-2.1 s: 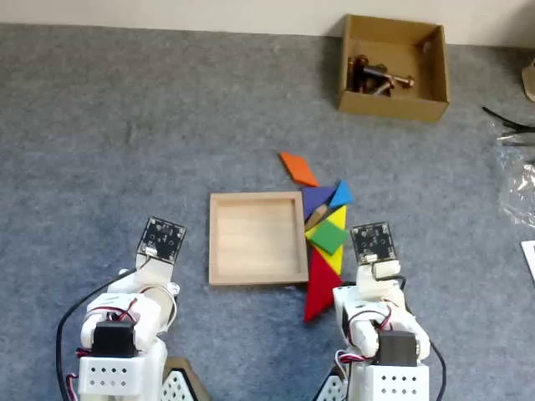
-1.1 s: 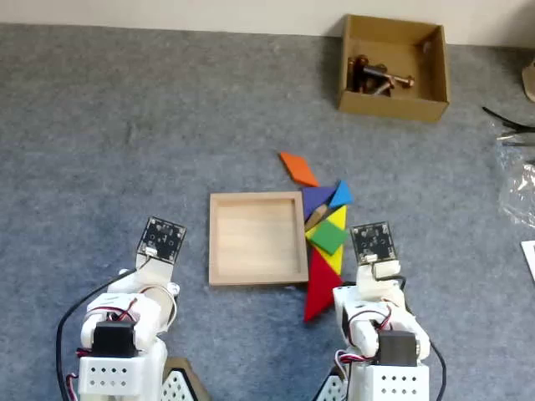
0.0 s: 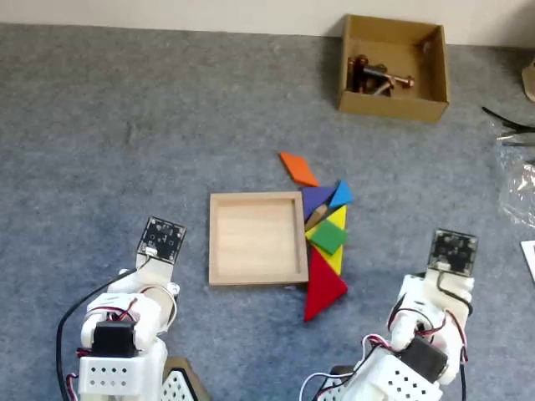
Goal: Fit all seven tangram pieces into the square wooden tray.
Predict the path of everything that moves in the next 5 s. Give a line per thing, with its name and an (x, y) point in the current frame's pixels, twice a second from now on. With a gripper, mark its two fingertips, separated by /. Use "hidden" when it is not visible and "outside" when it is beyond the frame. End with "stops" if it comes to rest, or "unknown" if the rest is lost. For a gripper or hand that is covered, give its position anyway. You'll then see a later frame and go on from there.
right gripper: (422, 274)/(429, 276) (429, 273)/(435, 274) (430, 268)/(437, 268) (402, 243)/(409, 241) (358, 228)/(367, 223) (330, 238)/(346, 227) (318, 254)/(344, 234) stops

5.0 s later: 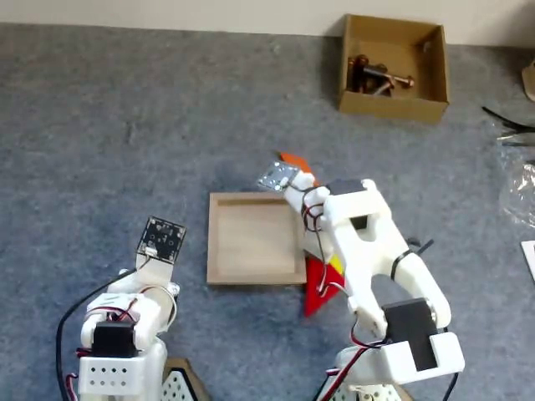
green square piece: hidden hidden (328, 244) (324, 238) (315, 232) (288, 230) hidden hidden hidden hidden hidden
right gripper: (314, 254)/(346, 233) (313, 255)/(343, 235) (315, 254)/(339, 236) (312, 247)/(337, 229) (303, 241)/(328, 223) (273, 239)/(296, 221) (254, 242)/(277, 223) (248, 239)/(270, 219) (243, 231)/(267, 214) (242, 230)/(270, 211) (247, 229)/(277, 210)

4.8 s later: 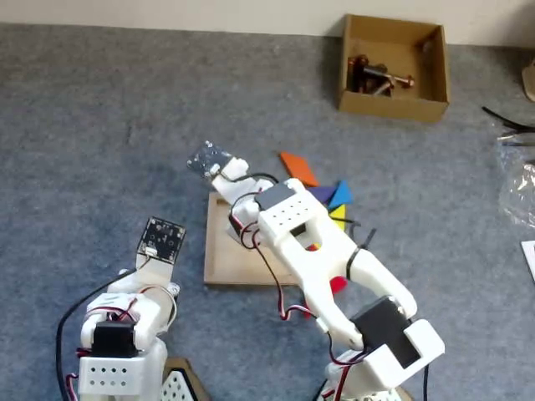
right gripper: (241, 230)/(271, 210) (257, 228)/(286, 210) (303, 222)/(336, 209) (308, 231)/(343, 224) (307, 231)/(345, 224) (301, 235)/(343, 228) (296, 239)/(341, 233) (303, 240)/(348, 236) (308, 239)/(353, 237) (306, 236)/(353, 236) (305, 231)/(352, 231)

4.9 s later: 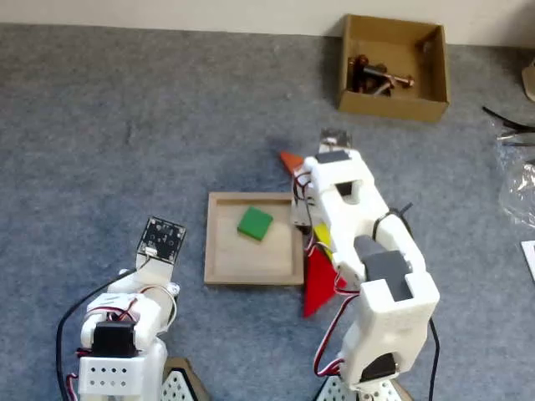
large yellow triangle: (335, 236) (334, 233) (334, 233) (335, 234) (336, 236) (336, 238) (335, 240) (335, 239) (336, 231) (337, 224) (331, 205)
large red triangle: (321, 282) (321, 282) (321, 282) (321, 282) (321, 282) (319, 283) (315, 290) (313, 297) stops
right gripper: (305, 233)/(352, 233) (304, 221)/(351, 224) (304, 219)/(351, 222) (306, 219)/(350, 222) (312, 225)/(350, 226) (321, 230)/(346, 230) (326, 232)/(342, 232) (326, 231)/(340, 231) (328, 222)/(341, 222) (329, 213)/(342, 213) (324, 195)/(337, 195)

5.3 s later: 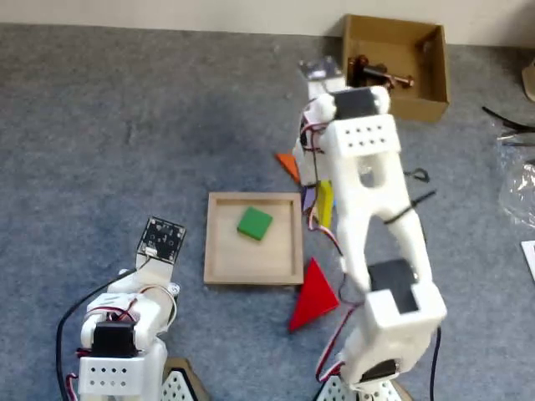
large yellow triangle: (326, 190) (320, 203) (324, 242) (313, 233) (299, 226) (278, 222) (265, 223) (263, 231) (251, 225) (244, 221) (245, 221)
right gripper: (318, 181)/(332, 180) (311, 194)/(325, 190) (313, 235)/(328, 229) (298, 222)/(311, 216) (280, 212)/(292, 205) (256, 211)/(268, 204) (242, 213)/(255, 205) (242, 224)/(255, 215) (246, 222)/(270, 207) (254, 219)/(284, 200) (263, 216)/(292, 197)

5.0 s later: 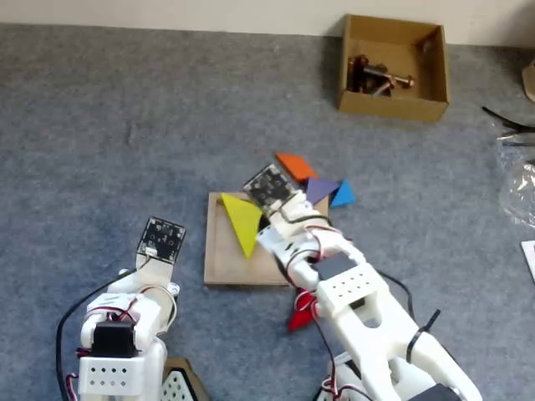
large yellow triangle: (245, 221) (245, 221) (245, 221) (243, 222) (234, 228) (230, 232) hidden hidden (233, 235) (231, 236) (228, 237)
right gripper: (263, 216)/(292, 197) (267, 208)/(293, 193) (262, 200)/(283, 187) (243, 206)/(260, 195) (232, 227)/(246, 216) (225, 236)/(236, 226) (214, 249)/(223, 239) (222, 246)/(231, 237) (245, 225)/(254, 217) (244, 235)/(253, 227) (243, 244)/(251, 237)

